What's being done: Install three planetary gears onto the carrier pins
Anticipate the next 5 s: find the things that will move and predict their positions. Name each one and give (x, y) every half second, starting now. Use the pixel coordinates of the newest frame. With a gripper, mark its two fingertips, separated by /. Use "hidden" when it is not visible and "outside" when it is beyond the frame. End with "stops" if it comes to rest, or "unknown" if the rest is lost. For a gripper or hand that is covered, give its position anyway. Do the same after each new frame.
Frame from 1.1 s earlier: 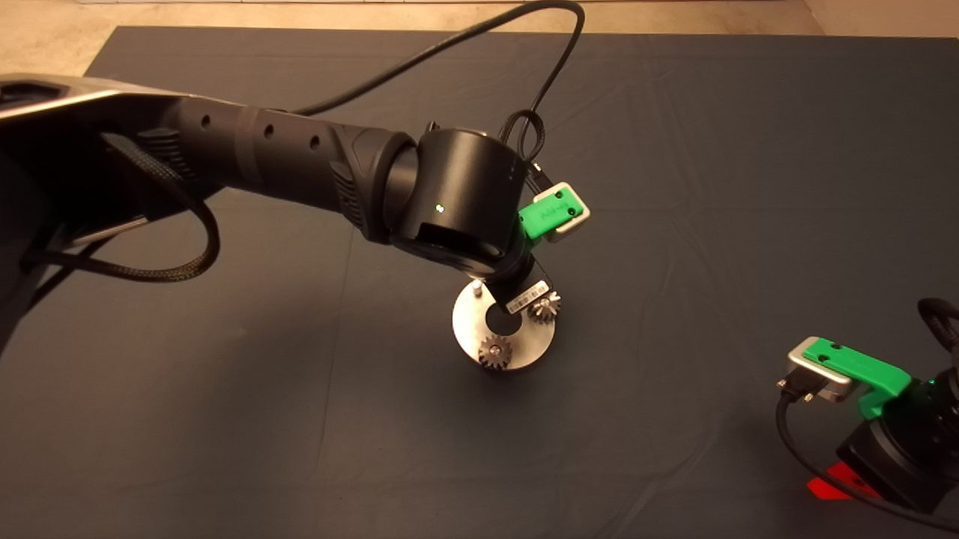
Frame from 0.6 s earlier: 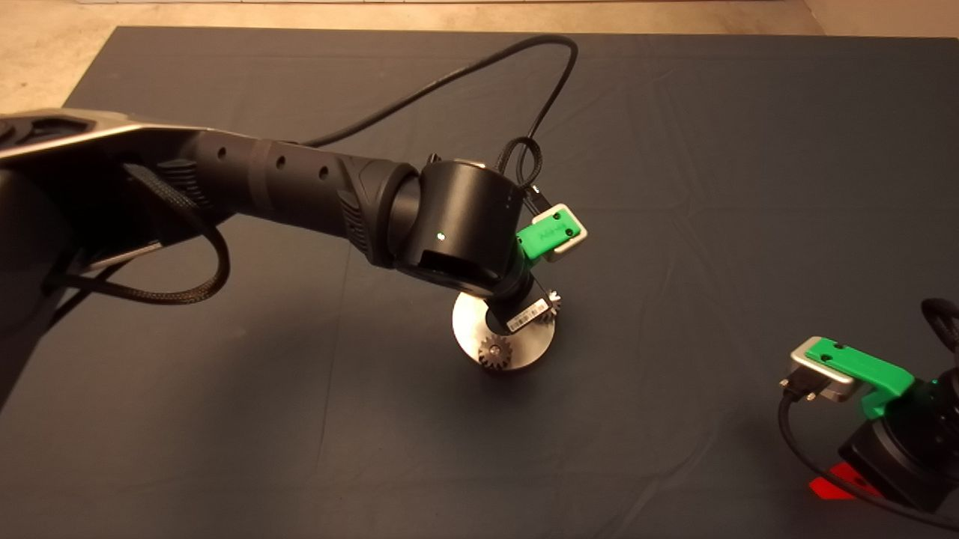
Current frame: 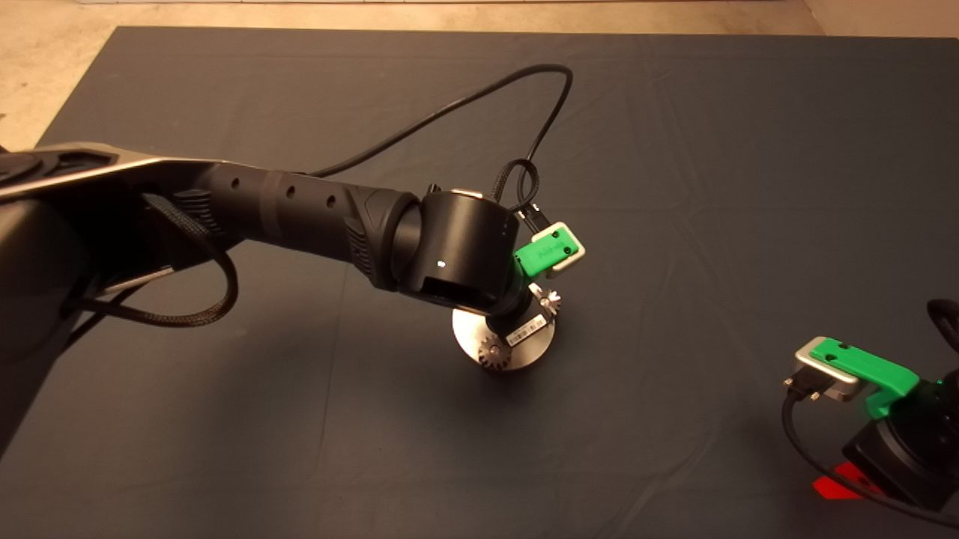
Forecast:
robot's left gripper: (507, 292)/(518, 307) (496, 275)/(506, 289) (486, 270)/(496, 284) (473, 272)/(483, 285) (468, 273)/(477, 287) (468, 275)/(478, 288) (471, 275)/(481, 288) (474, 274)/(485, 286) (475, 279)/(486, 291) stops

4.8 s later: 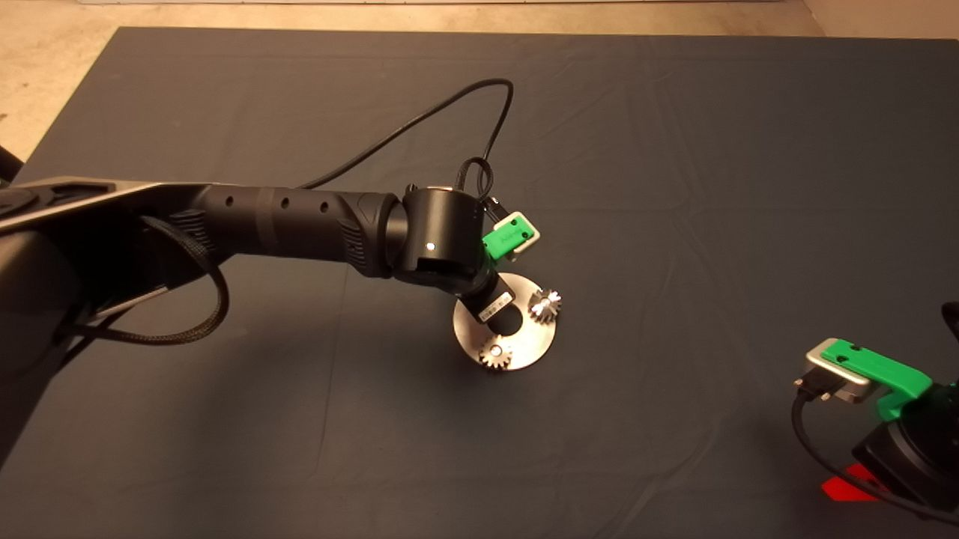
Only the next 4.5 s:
robot's left gripper: (475, 284)/(485, 295) (475, 283)/(485, 295) (473, 281)/(487, 296) (469, 283)/(487, 303) (467, 267)/(490, 292) (462, 274)/(489, 306) (439, 281)/(467, 312) (351, 317)/(388, 343) (288, 436)/(334, 464) outside
robot's right gripper: (835, 493)/(864, 467) (835, 493)/(864, 467) (835, 493)/(864, 467) (836, 493)/(865, 467) (836, 493)/(865, 467) (839, 493)/(870, 467) (832, 494)/(861, 467) (750, 505)/(770, 466) outside/(735, 500) outside

